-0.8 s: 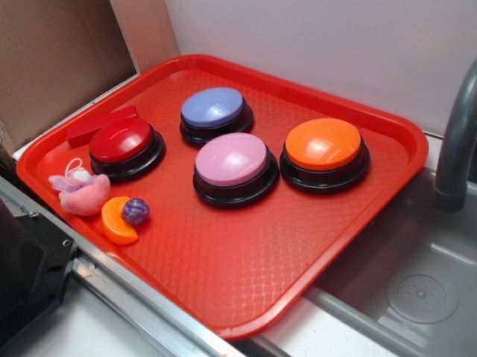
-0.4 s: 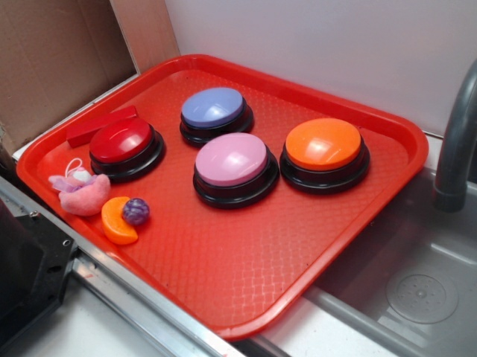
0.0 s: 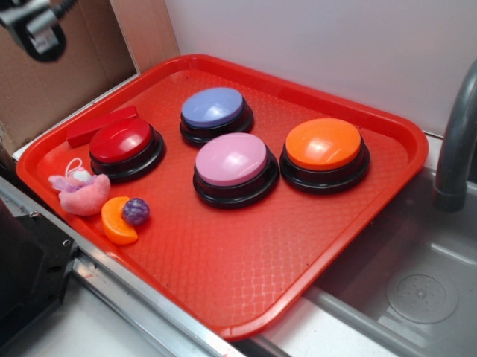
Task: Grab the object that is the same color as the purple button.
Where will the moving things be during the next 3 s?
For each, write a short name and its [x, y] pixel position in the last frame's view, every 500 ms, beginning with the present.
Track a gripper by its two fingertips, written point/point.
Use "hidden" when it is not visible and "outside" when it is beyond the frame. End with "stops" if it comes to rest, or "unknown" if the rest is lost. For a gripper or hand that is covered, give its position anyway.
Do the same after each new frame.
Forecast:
robot's right gripper: [32, 26]/[59, 44] [100, 110]/[111, 140] [130, 162]/[136, 197] [145, 185]/[149, 224] [146, 200]/[151, 235] [135, 205]/[139, 231] [124, 131]/[139, 150]

